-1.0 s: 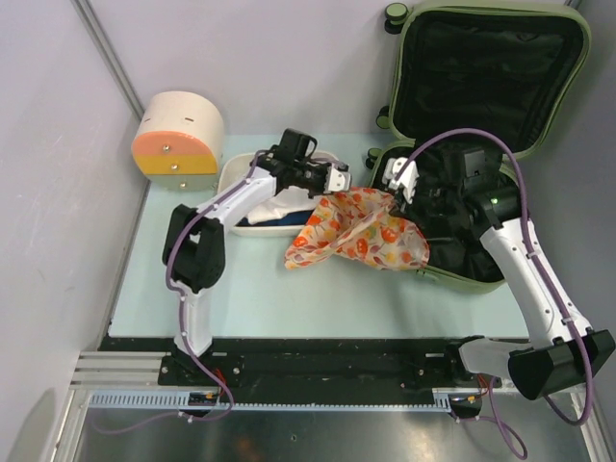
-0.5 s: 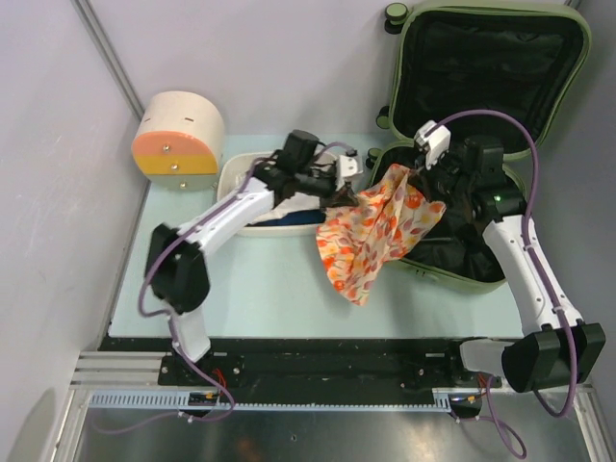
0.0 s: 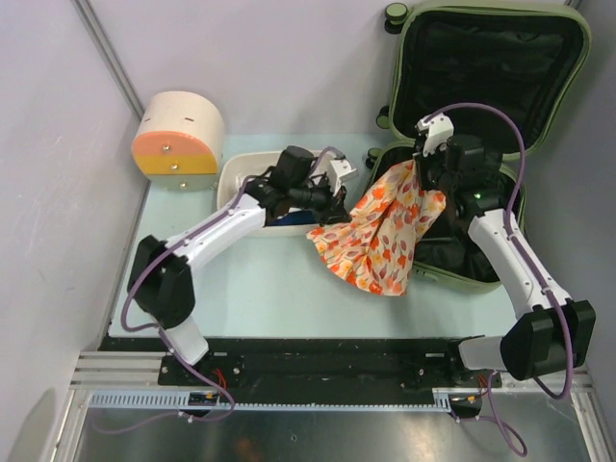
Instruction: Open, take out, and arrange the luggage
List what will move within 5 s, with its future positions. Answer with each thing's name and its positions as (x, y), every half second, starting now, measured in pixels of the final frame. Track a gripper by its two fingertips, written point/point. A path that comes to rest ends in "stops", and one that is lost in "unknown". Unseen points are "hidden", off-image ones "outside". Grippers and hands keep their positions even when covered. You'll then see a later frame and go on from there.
orange floral cloth: (379, 230) (382, 221) (382, 218) (380, 214) (381, 215) (376, 217) (374, 219) (361, 203) (311, 142) (285, 154) (286, 178)
robot's left gripper: (351, 218)/(352, 220) (374, 221)/(379, 234) (400, 254)/(401, 282) (405, 269)/(404, 277) (341, 203)/(341, 203) (295, 208)/(314, 219) (341, 189)/(356, 211) (346, 208)/(346, 208) (288, 126)/(288, 126) (257, 139)/(257, 139) (257, 195)/(258, 197)
robot's right gripper: (418, 167)/(418, 167) (422, 157)/(422, 157) (421, 162)/(421, 162) (420, 167)/(420, 167) (426, 169)/(426, 169) (413, 172)/(413, 172) (406, 171)/(406, 171) (408, 169)/(408, 169) (367, 119)/(367, 119) (328, 142)/(328, 142) (328, 193)/(328, 193)

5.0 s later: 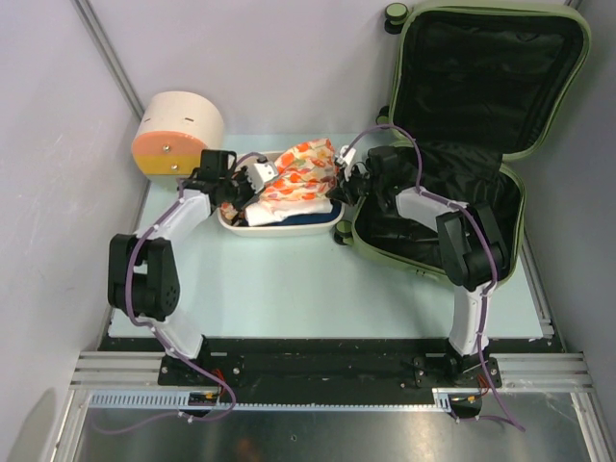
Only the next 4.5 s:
black flat pouch: (411, 230) (411, 230) (411, 230) (411, 230) (391, 205) (360, 165) (329, 125) (281, 189) stops
robot's left gripper: (256, 196)/(258, 198) (246, 181)/(258, 201) (270, 151)/(284, 170) (262, 177)/(279, 201) (259, 162)/(279, 188) (259, 171)/(278, 196) (223, 149)/(248, 164) (206, 168)/(234, 180) (208, 168)/(236, 179) (217, 153)/(244, 165)
robot's right gripper: (328, 194)/(328, 194) (332, 210)/(338, 189) (383, 180)/(398, 164) (427, 236)/(439, 221) (421, 248)/(428, 231) (435, 214)/(435, 214) (362, 136)/(362, 136) (305, 202)/(306, 197) (301, 197)/(307, 171) (363, 160)/(383, 136)

